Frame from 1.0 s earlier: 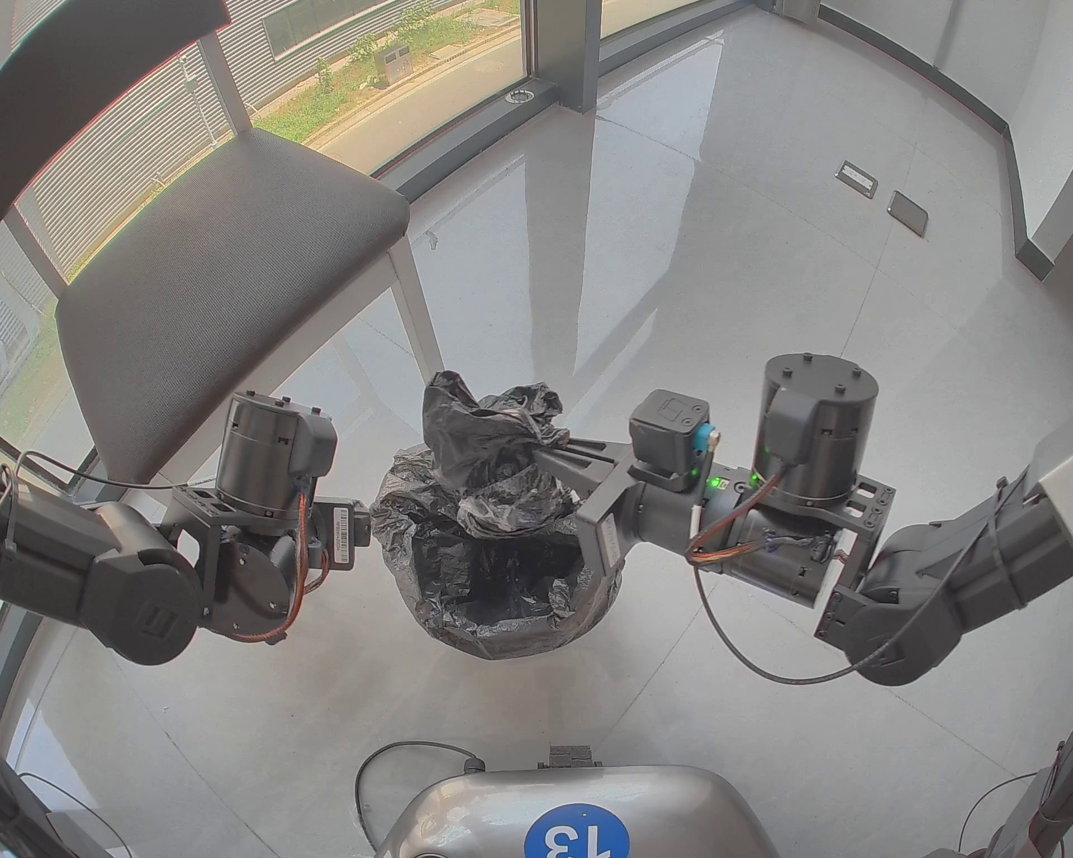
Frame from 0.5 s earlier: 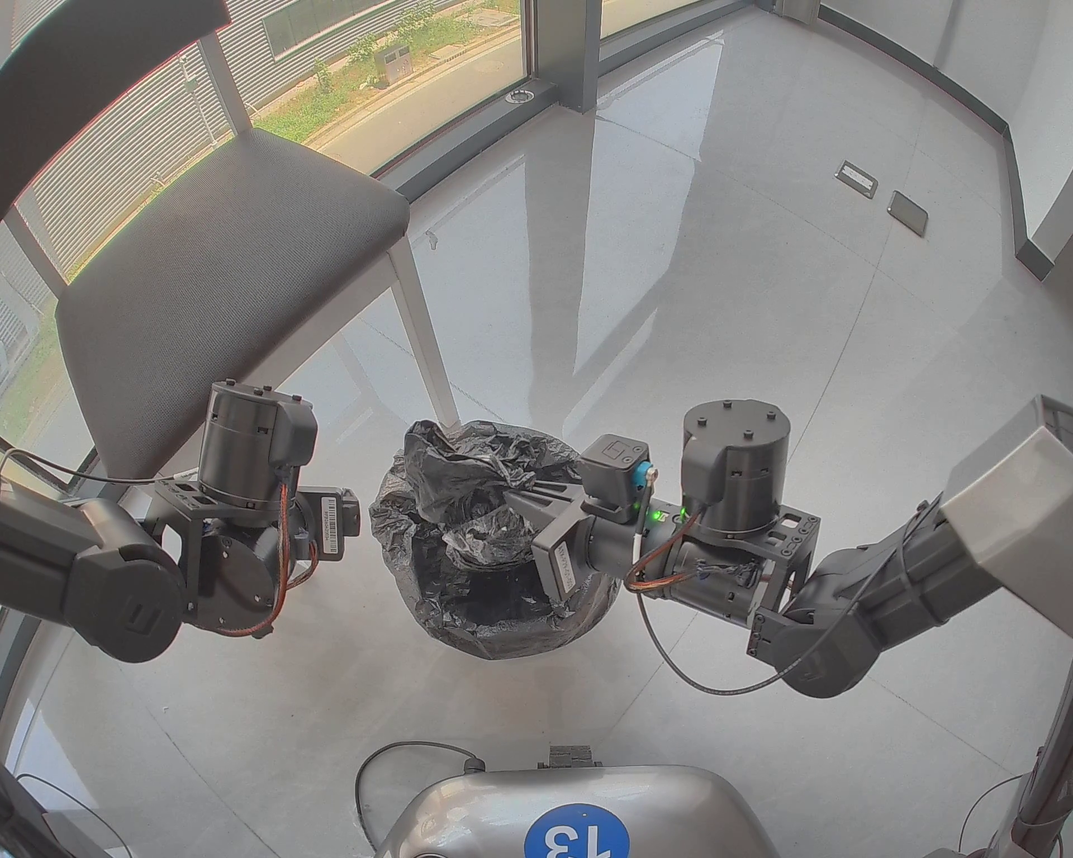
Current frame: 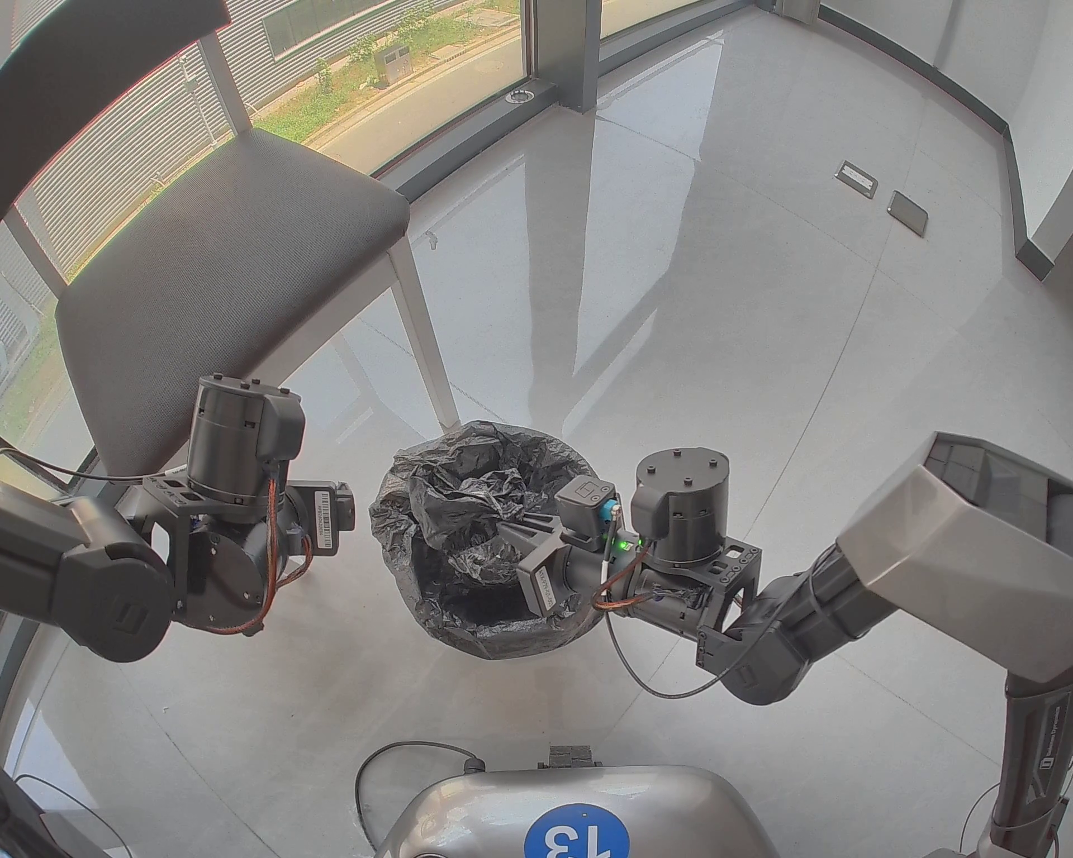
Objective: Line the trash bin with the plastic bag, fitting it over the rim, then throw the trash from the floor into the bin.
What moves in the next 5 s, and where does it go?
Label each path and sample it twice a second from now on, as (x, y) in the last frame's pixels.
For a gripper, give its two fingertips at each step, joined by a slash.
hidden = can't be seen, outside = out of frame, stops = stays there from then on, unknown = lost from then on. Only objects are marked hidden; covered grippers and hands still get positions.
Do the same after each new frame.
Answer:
crumpled black plastic bag: (474, 520) (501, 561) (500, 566) (495, 569) (491, 572) stops
robot's left gripper: (240, 490)/(343, 494) (229, 481)/(332, 482) (259, 509)/(362, 517) (258, 537)/(361, 555) (86, 603)/(179, 651) outside/(19, 782) outside/(48, 792) (47, 709)/(124, 757) (55, 719)/(133, 761) stops
robot's right gripper: (500, 527)/(506, 523) (466, 548)/(539, 495) (602, 544)/(679, 498) (872, 506)/(941, 487) (983, 569)/(1044, 542) (1026, 695)/outside (1004, 730)/(1061, 681) (1017, 715)/(1064, 681) (994, 744)/(1051, 687) (1032, 700)/outside (998, 737)/(1059, 681)

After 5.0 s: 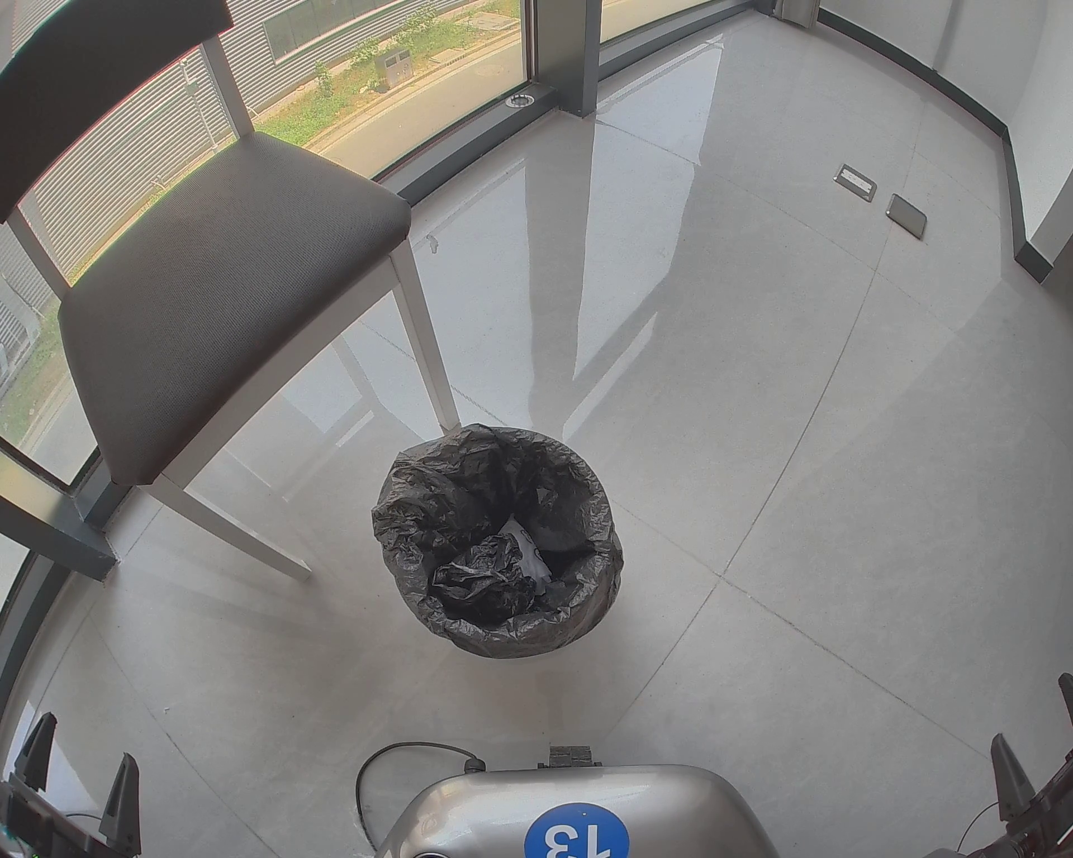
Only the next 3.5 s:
robot's right gripper: (998, 737)/(1059, 681) (1042, 691)/outside (1008, 723)/(1065, 680) stops

